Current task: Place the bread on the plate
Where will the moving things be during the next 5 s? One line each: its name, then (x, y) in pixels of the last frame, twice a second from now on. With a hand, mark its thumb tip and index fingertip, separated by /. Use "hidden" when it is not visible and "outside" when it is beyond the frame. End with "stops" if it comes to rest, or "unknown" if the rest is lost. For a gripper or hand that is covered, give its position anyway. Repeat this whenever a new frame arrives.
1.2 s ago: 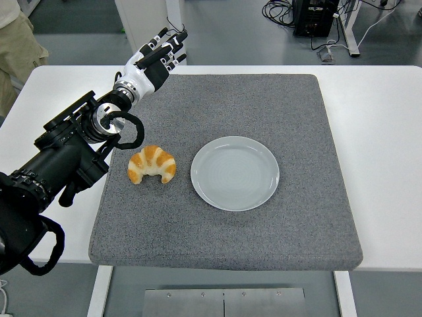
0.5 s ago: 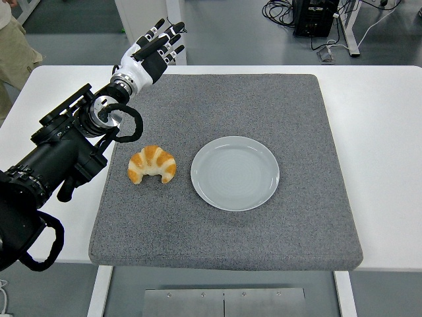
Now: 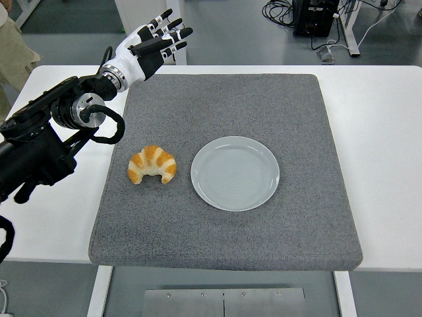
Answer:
croissant: (152, 164) (152, 164) (152, 164) (152, 164) (152, 164) (152, 164) (152, 163) (153, 160) (155, 126) (158, 70) (193, 43)
white and black robot hand: (192, 30)/(172, 10) (193, 62)/(183, 4) (172, 114)/(188, 50) (161, 157)/(191, 98) (155, 176)/(187, 121) (153, 181)/(185, 129) (153, 178)/(183, 128) (154, 174)/(177, 141) (157, 139)/(176, 117) (160, 85)/(181, 62) (192, 58)/(219, 34)

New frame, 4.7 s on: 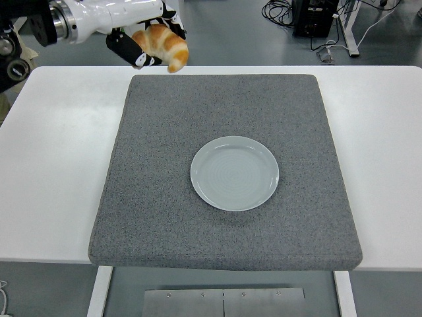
croissant: (161, 47) (214, 40) (272, 68) (271, 114) (256, 150) (243, 168) (238, 172) stops
white and black robot hand: (162, 61)/(185, 38) (213, 56)/(241, 32) (269, 82)/(301, 62) (269, 126)/(299, 109) (254, 160)/(280, 145) (242, 178)/(265, 165) (232, 186)/(271, 155) (238, 153)/(286, 98) (234, 87)/(257, 24) (218, 50)/(218, 0) (204, 47)/(188, 13)

